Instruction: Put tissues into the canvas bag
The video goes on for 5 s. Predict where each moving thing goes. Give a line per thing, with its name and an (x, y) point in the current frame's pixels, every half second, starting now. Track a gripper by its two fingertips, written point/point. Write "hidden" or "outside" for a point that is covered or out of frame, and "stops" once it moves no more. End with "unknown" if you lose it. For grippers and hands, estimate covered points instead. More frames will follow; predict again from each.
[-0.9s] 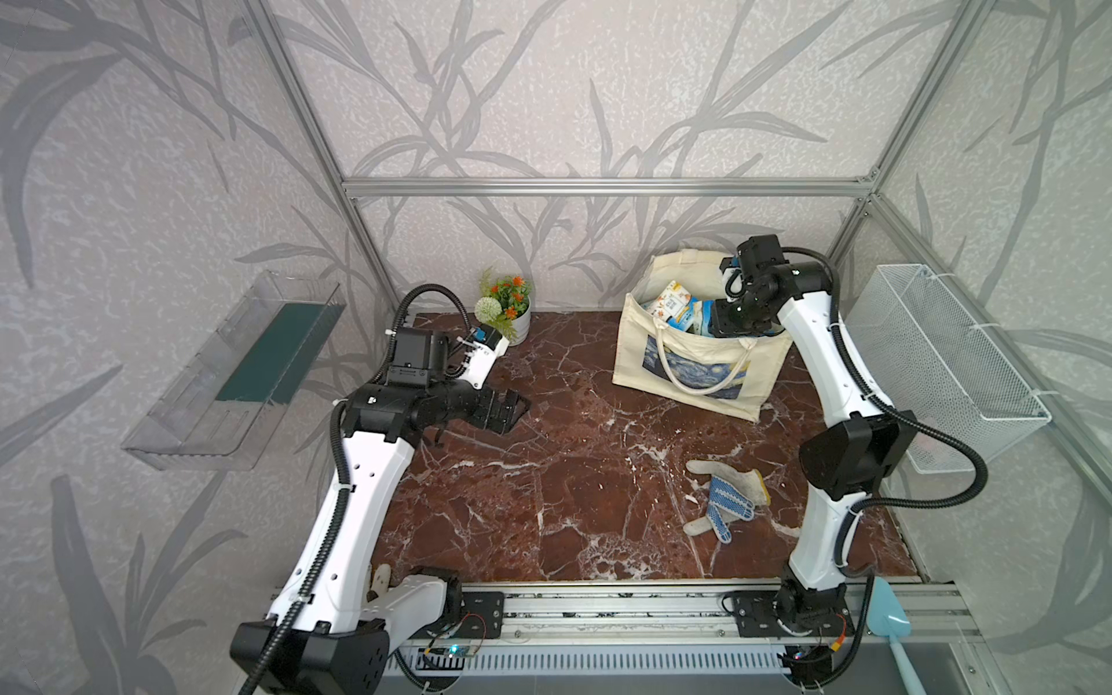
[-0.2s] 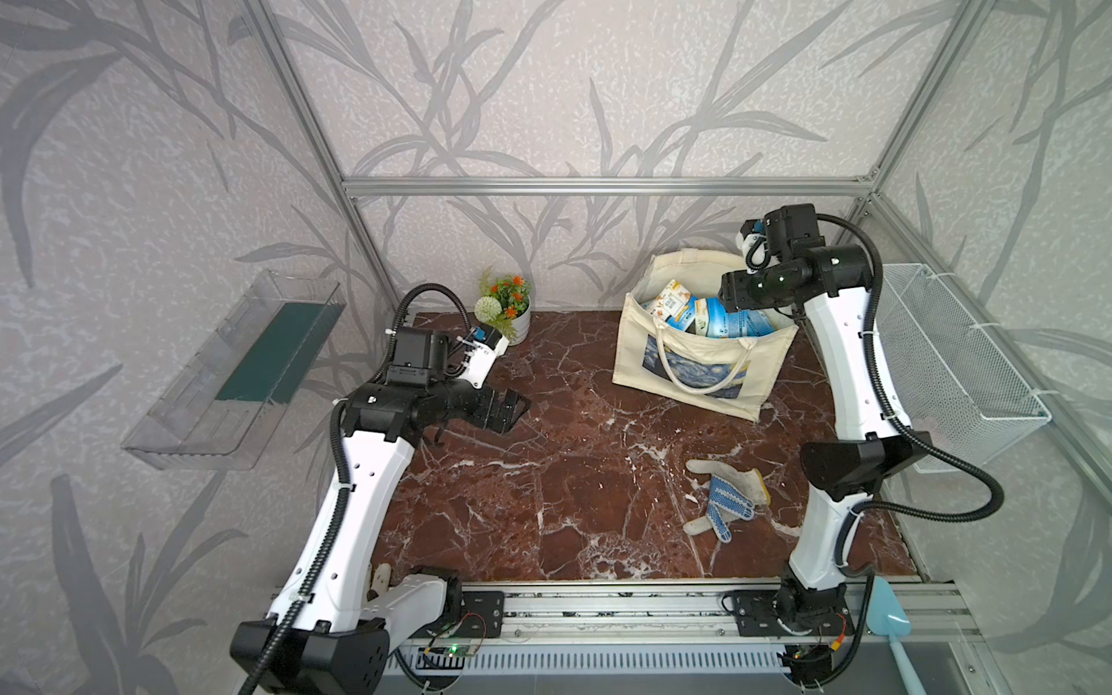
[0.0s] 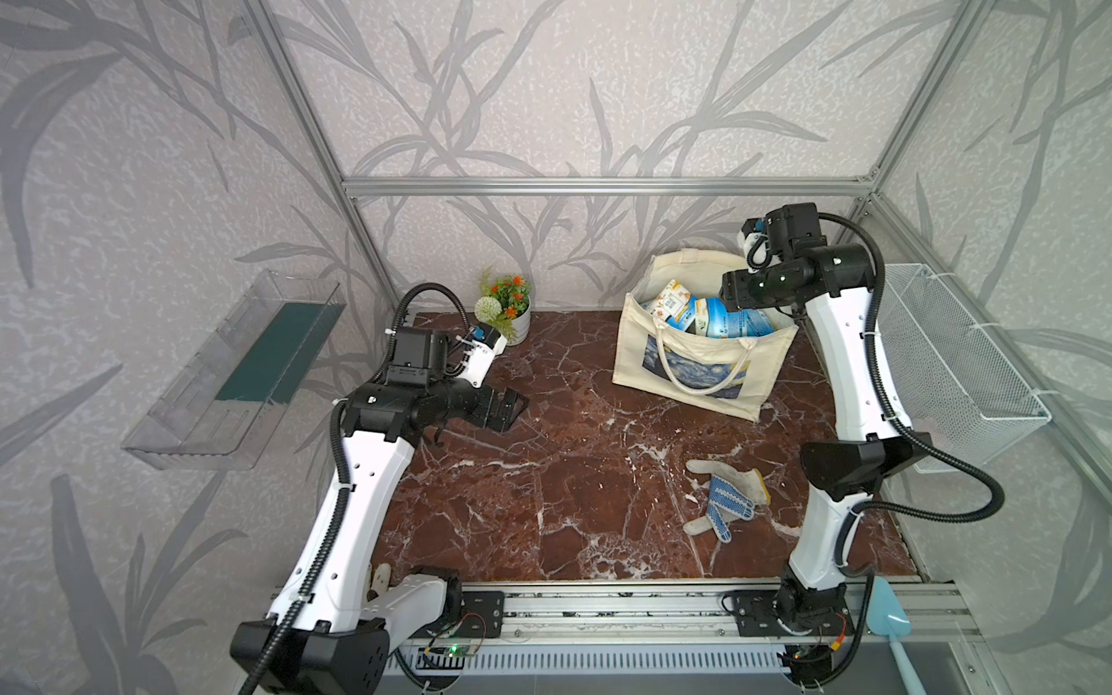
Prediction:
robot's left gripper: (486, 384)/(527, 402) (472, 386)/(516, 400) (461, 417)/(506, 425) (462, 417)/(506, 425) (450, 412)/(493, 413) (441, 408)/(483, 405) stops
robot's right gripper: (720, 297)/(753, 294) (762, 309)/(807, 302) (730, 413)/(776, 405) (726, 429)/(771, 425) (738, 428)/(784, 430) (731, 415)/(775, 417) (721, 404)/(763, 403) (718, 405)/(760, 403) (717, 406)/(759, 403) (716, 409)/(758, 405) (710, 403)/(751, 396)

